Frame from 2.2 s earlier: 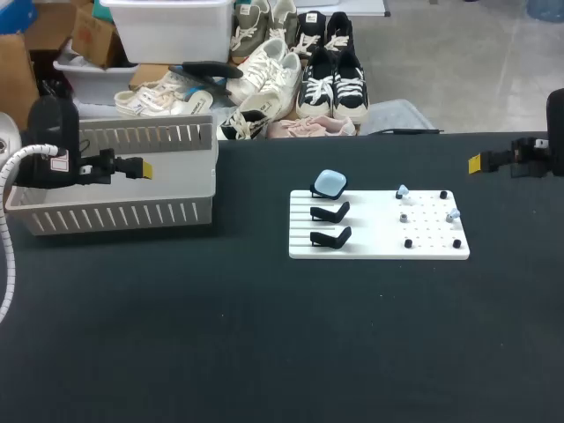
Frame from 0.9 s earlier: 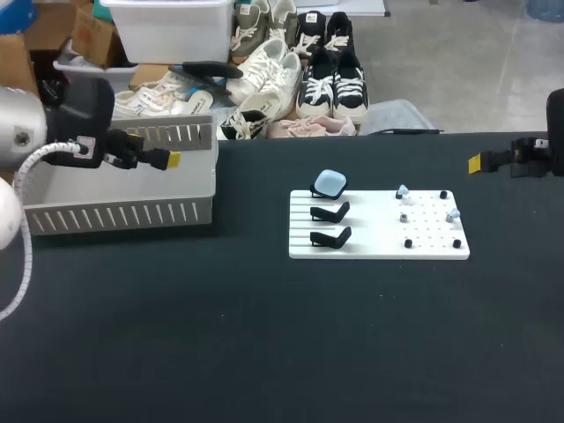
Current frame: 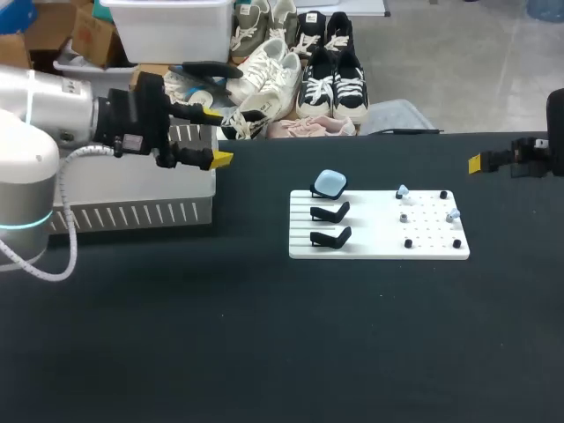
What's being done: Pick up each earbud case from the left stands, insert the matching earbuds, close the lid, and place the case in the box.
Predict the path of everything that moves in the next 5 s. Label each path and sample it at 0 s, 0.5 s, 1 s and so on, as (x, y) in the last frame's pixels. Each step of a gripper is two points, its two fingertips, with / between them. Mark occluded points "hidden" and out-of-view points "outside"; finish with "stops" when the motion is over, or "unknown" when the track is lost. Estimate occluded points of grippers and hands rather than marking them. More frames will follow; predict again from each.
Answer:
light blue earbud case: (330, 183) (330, 183) (330, 183) (330, 183) (330, 183) (330, 183) (330, 183) (330, 183) (330, 182) (330, 172) (330, 158)
robot's left gripper: (221, 121)/(229, 157) (254, 131)/(261, 167) (278, 139)/(284, 173) (299, 150)/(304, 183) (307, 160)/(312, 192) (316, 165)/(321, 197) (322, 168)/(329, 196) (325, 175)/(329, 193) (326, 179)/(329, 191) (327, 180)/(330, 189) (327, 161)/(331, 169)

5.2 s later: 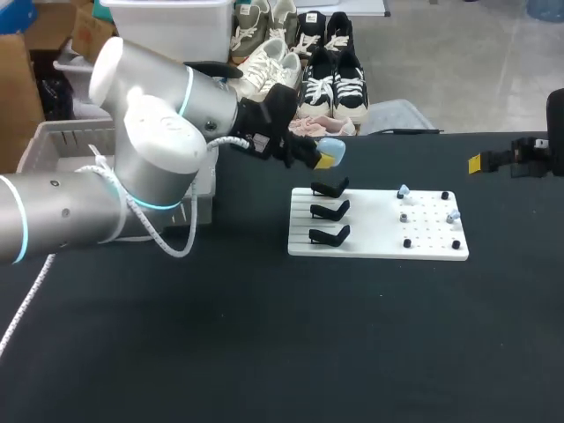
light blue earbud case: (330, 152) (343, 149) (356, 149) (367, 157) (372, 162) (375, 159) (376, 160) (368, 151) (357, 139) (352, 154) (358, 175)
robot's left gripper: (326, 155)/(330, 163) (334, 146)/(338, 155) (350, 149)/(355, 159) (361, 158)/(366, 168) (365, 162)/(370, 172) (368, 159)/(373, 169) (371, 163)/(375, 173) (365, 156)/(369, 166) (353, 139)/(356, 150) (351, 155)/(353, 167) (357, 178)/(359, 190)
robot's right gripper: (472, 167)/(511, 170) (453, 169)/(491, 168) (414, 171)/(448, 166) (398, 169)/(430, 162) (392, 165)/(421, 159) (390, 166)/(416, 160) (390, 161)/(415, 156) (410, 149)/(438, 143) (436, 168)/(468, 163) (438, 181)/(474, 178) (437, 179)/(475, 176)

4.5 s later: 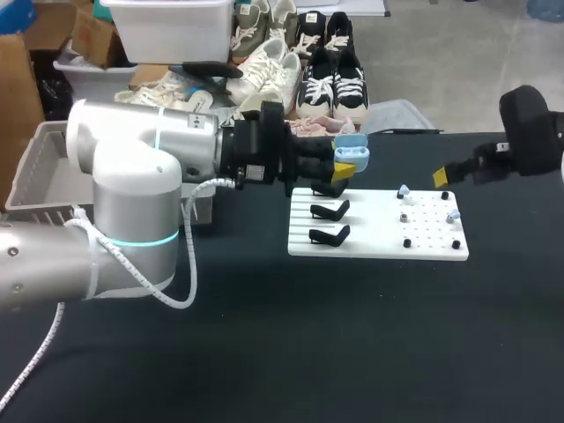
light blue earbud case: (352, 154) (358, 175) stops
robot's left gripper: (351, 155)/(353, 167) (357, 178)/(359, 190) stops
robot's right gripper: (438, 181)/(474, 178) (437, 179)/(475, 176) (438, 182)/(478, 179) (450, 197)/(493, 187) (442, 210)/(487, 191) (443, 218)/(486, 195) (443, 220)/(485, 200) (448, 224)/(480, 207) (453, 220)/(474, 209) (450, 221)/(469, 212) (451, 220)/(468, 214)

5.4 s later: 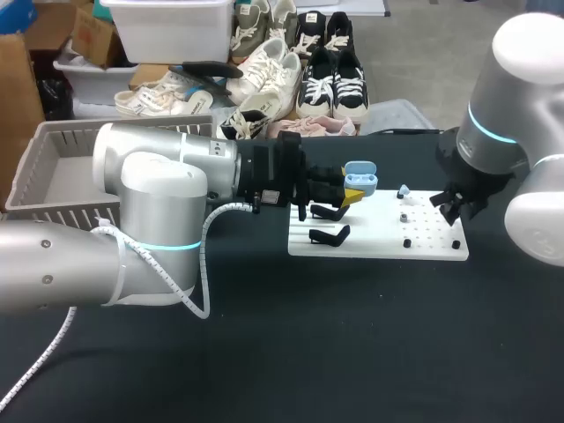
light blue earbud: hidden hidden hidden hidden hidden hidden hidden (434, 194) (415, 178) (385, 167) (368, 166)
robot's right gripper: (451, 220)/(466, 214) (452, 219)/(461, 215) (453, 218)/(460, 216) (451, 212)/(458, 208) (450, 212)/(457, 209) (448, 212)/(455, 209) (439, 203)/(448, 203) (431, 196)/(441, 198) (413, 180)/(422, 182) (382, 166)/(391, 168) (365, 165)/(374, 167)

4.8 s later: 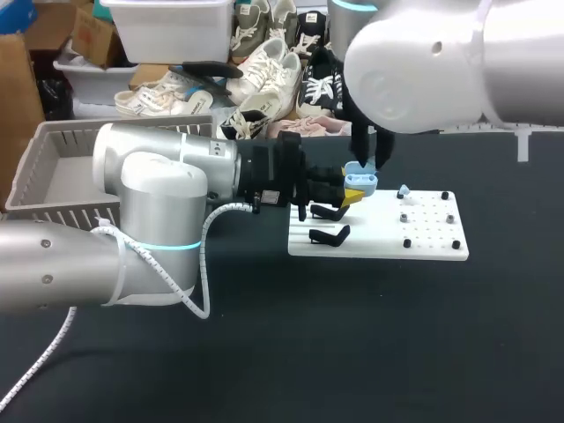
light blue earbud: (371, 164) (363, 169) (364, 170) (365, 171) (366, 170) (366, 170) (366, 170) (367, 171) (367, 172) (368, 175) (368, 177)
robot's right gripper: (370, 164)/(379, 166) (362, 169)/(371, 171) (362, 173)/(371, 175) (363, 173)/(372, 175) (365, 172)/(373, 174) (366, 170)/(375, 172) (365, 173)/(374, 176) (366, 171)/(374, 174) (365, 172)/(374, 175) (367, 176)/(376, 178) (367, 178)/(376, 180)

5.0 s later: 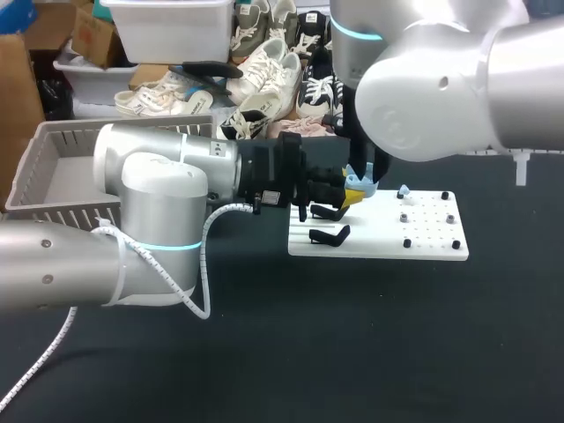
robot's right gripper: (367, 178)/(376, 180) (362, 177)/(382, 182) (368, 163)/(395, 167) (416, 156)/(445, 160) (420, 175)/(444, 181) (412, 183)/(435, 191) (408, 183)/(430, 192) (401, 187)/(423, 197) (395, 187)/(416, 198) stops

